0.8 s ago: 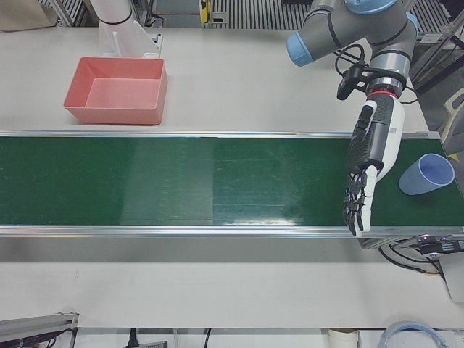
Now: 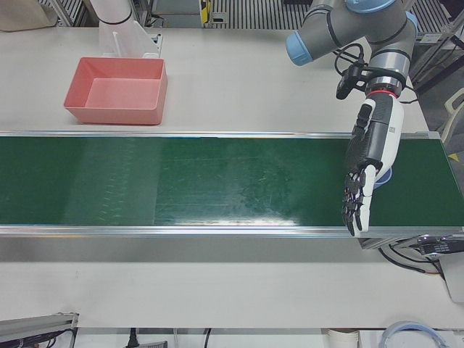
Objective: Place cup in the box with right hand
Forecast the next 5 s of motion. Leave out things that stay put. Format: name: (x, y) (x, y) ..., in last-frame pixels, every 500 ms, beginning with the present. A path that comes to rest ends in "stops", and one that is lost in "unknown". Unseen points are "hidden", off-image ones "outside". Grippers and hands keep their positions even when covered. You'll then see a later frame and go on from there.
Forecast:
blue plastic cup: (368, 174) (316, 173) (263, 173) (214, 172) (170, 172) (125, 172) (78, 172) (32, 171) hidden hidden hidden

